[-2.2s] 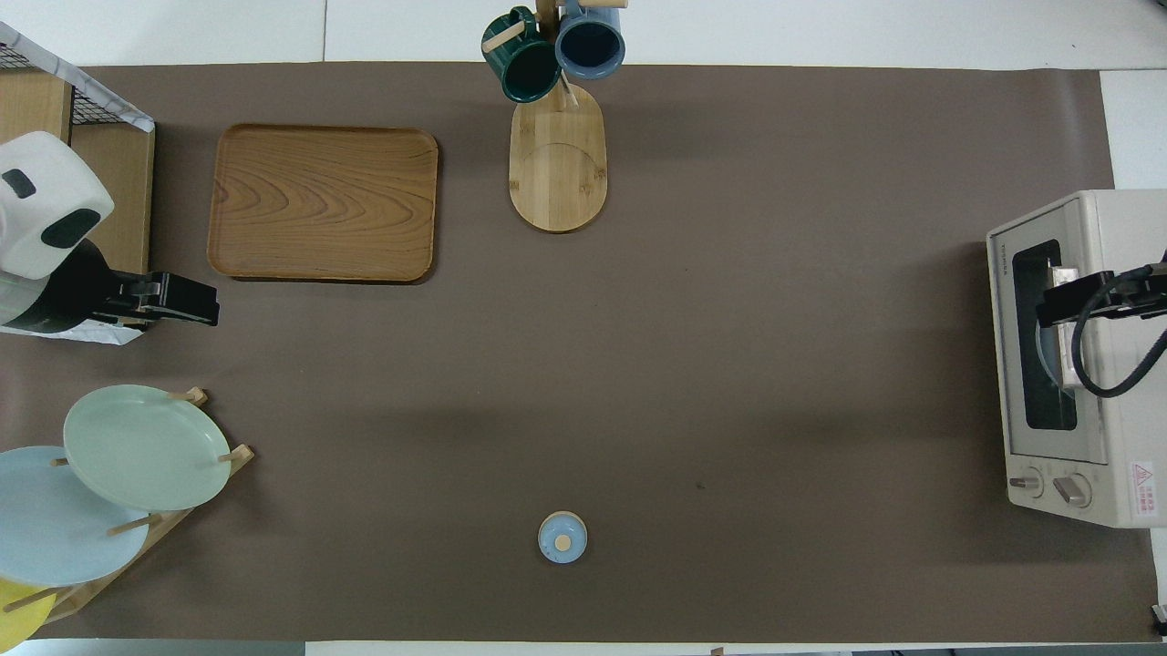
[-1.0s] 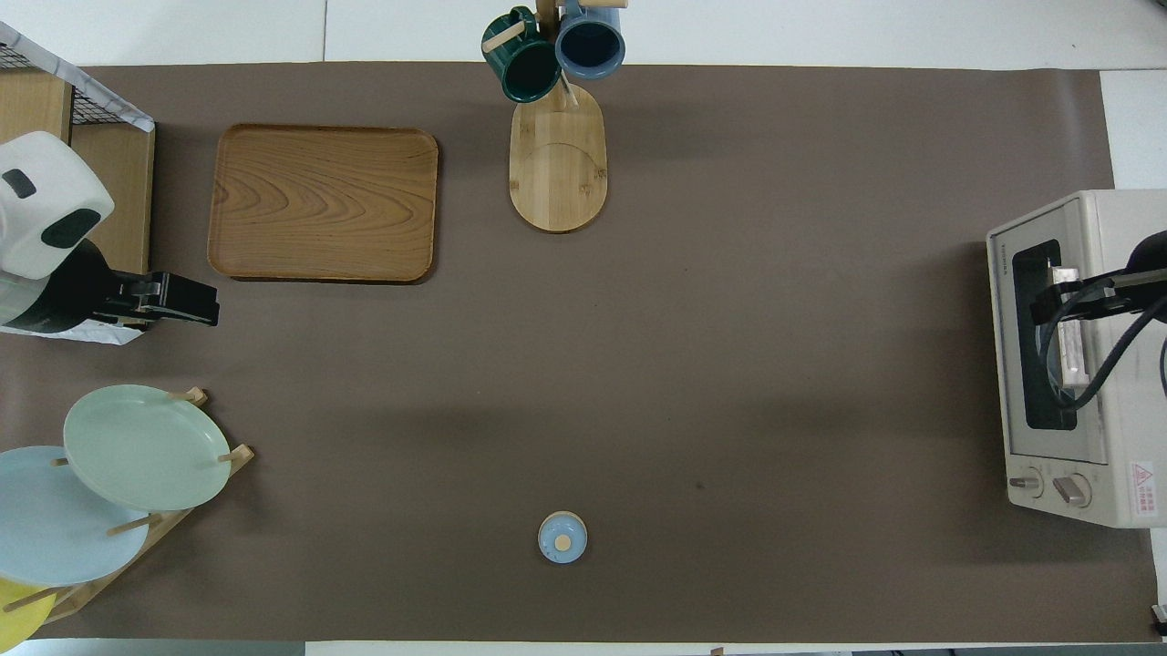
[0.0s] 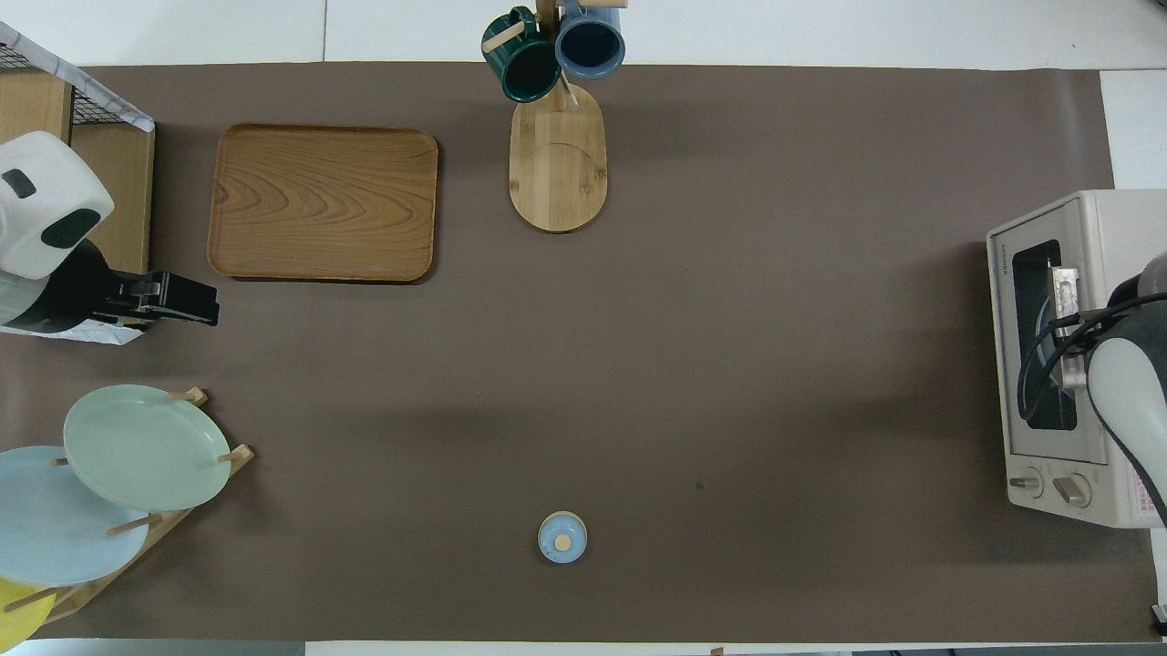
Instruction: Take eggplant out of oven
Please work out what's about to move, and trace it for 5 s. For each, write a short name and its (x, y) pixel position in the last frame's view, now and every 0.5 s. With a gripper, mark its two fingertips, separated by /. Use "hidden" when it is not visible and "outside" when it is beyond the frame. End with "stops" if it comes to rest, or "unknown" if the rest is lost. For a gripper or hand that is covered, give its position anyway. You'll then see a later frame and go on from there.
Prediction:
toaster oven door: (1048, 333) (1047, 333) (1011, 335) (977, 337) (954, 341) (947, 342) stops
light blue plate: (1090, 335) (1090, 335) hidden hidden hidden (1039, 335) (1039, 335) (1039, 335) hidden hidden (1037, 334)
robot's right gripper: (1074, 344)/(1074, 344) (1075, 344)/(1074, 345) (1012, 341)/(1011, 341) (925, 332)/(924, 332) (886, 334)/(885, 335) (874, 337)/(873, 337) (868, 339)/(867, 339) (848, 345)/(848, 345) (900, 332)/(875, 335) (982, 331)/(939, 337) (990, 340)/(952, 346)

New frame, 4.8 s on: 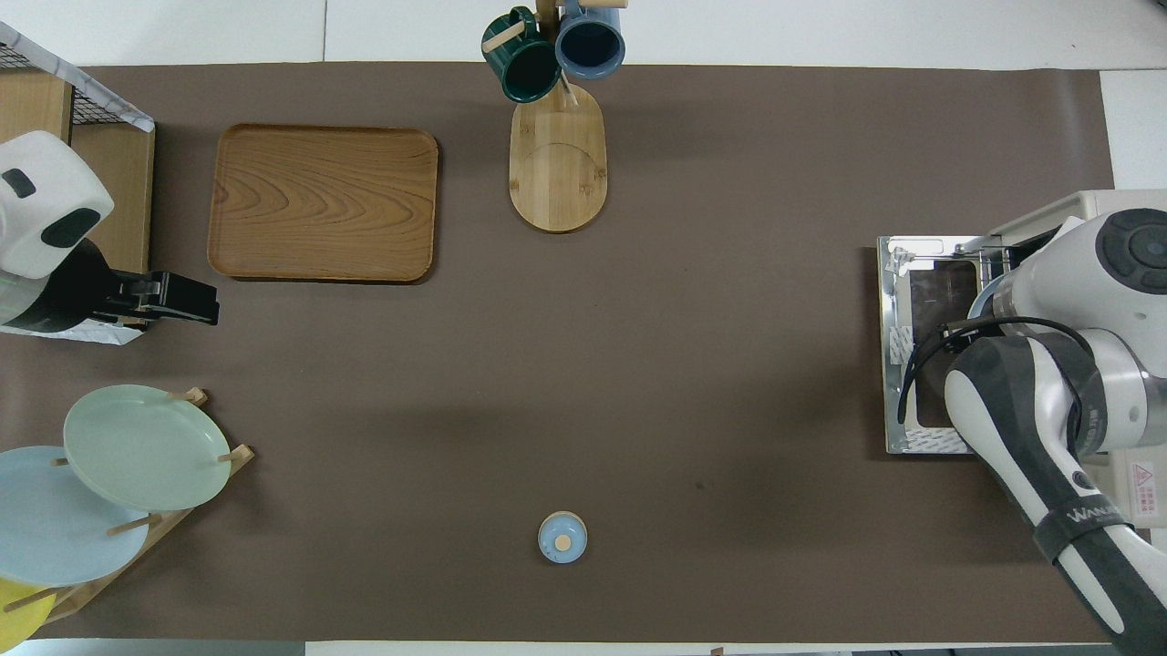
light blue plate: (1039, 335) (1034, 331) (1001, 353) (727, 363) (632, 371) (604, 381) hidden (604, 381) stops
dark purple eggplant: hidden hidden hidden (673, 359) (632, 369) (605, 377) hidden (605, 377) stops
robot's left gripper: (206, 310)/(112, 309) (206, 311)/(112, 310) (207, 311)/(112, 310) (205, 310)/(111, 309) (171, 301)/(76, 306) (166, 294)/(71, 299) (191, 278)/(99, 286) (398, 278)/(317, 288) (530, 284)/(459, 298) (607, 323)/(542, 334) (631, 353)/(568, 365)
robot's right gripper: (995, 337)/(955, 343) (971, 345)/(966, 346) (889, 337)/(887, 337) (630, 371)/(629, 371) (547, 381)/(545, 381) (546, 380)/(518, 381) (661, 338)/(625, 341) (781, 347)/(780, 347) (845, 344)/(844, 344) (866, 349)/(865, 350) (872, 348)/(872, 348)

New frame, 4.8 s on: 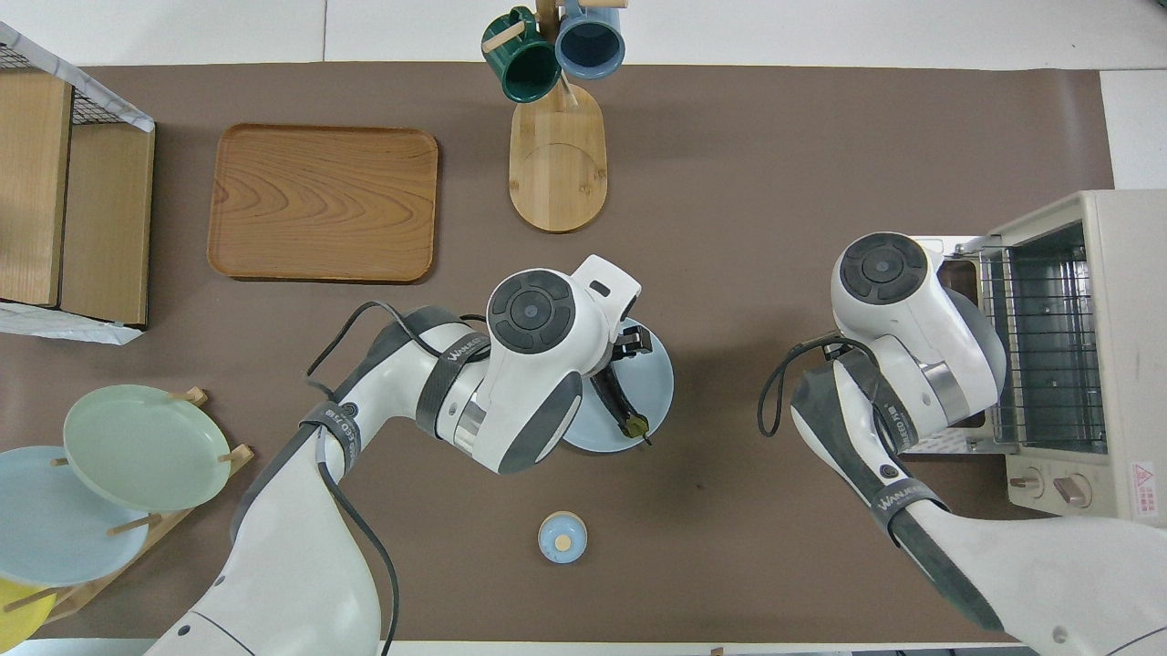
toaster oven door: (943, 344) hidden hidden (1048, 333) stops
dark purple eggplant: (605, 377) (605, 377) (558, 339) (482, 283) (364, 228) (346, 213) stops
robot's left gripper: (626, 346)/(563, 358) (624, 360)/(573, 370) (609, 358)/(584, 364) (490, 264)/(462, 271) (363, 212)/(336, 216) (350, 198)/(325, 199) (347, 197)/(322, 197) (354, 194)/(292, 194) (266, 175)/(187, 189) (201, 257)/(105, 270) (203, 298)/(106, 308)
robot's right gripper: (872, 348)/(871, 348) (902, 344)/(902, 345) (1059, 338)/(1059, 338) (1072, 349)/(1038, 361) (1090, 348)/(1041, 362) (1116, 308)/(1025, 323) (1103, 296)/(1012, 309) (1123, 295)/(1030, 308) (1132, 294)/(1039, 305) outside/(1079, 309) (1164, 300)/(1068, 309)

